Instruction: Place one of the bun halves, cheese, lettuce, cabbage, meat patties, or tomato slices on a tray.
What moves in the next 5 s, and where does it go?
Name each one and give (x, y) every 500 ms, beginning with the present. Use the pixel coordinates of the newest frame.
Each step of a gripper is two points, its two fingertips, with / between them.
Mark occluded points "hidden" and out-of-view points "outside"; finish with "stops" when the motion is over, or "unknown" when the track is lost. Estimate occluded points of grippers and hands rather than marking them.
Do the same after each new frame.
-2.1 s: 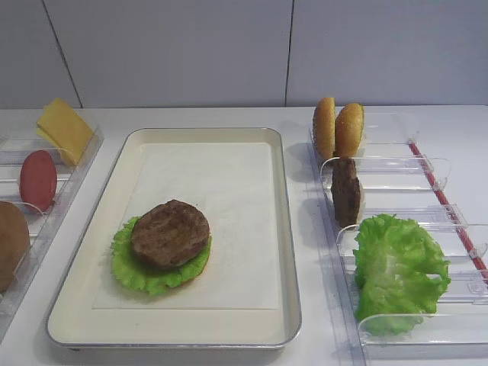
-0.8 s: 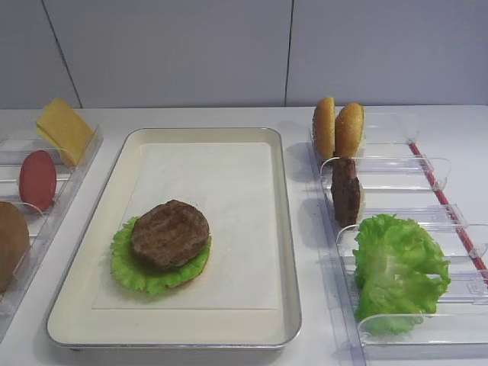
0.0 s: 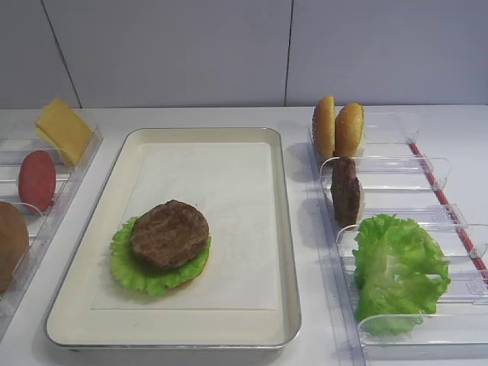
robot's left gripper: outside outside/(14, 58) (32, 97)/(50, 95) (44, 103)/(61, 100) (48, 111)/(65, 108) (47, 108)/(64, 106) (55, 106)/(72, 104) (49, 102)/(67, 100) (53, 107)/(70, 104) (63, 110)/(74, 108) (65, 117)/(66, 117)

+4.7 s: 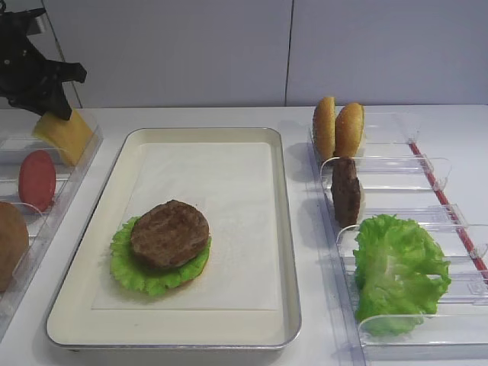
yellow cheese slice: (63, 133) (61, 116) (60, 98) (63, 85) (98, 126) (142, 182) (168, 205) (171, 223) (167, 229) stops
robot's left gripper: (64, 116)/(72, 115) (63, 109)/(63, 109) (58, 76)/(58, 76) (61, 51)/(61, 51) (88, 150)/(88, 150) (136, 170)/(136, 170) (167, 196)/(167, 196) (157, 217)/(157, 217) (151, 223)/(151, 223) (148, 228)/(156, 220) (148, 226)/(159, 217)

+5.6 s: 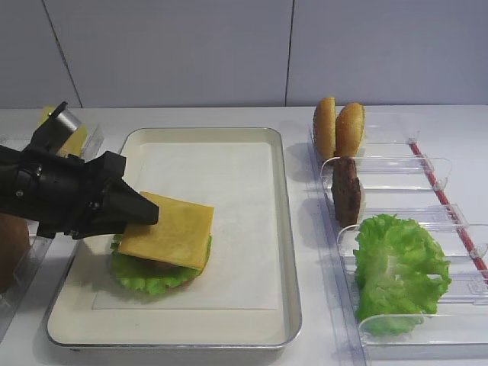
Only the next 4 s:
robot's left gripper: (146, 224)/(157, 216) (131, 223)/(144, 216) (101, 204)/(116, 199) (14, 157)/(34, 157) outside outside stops

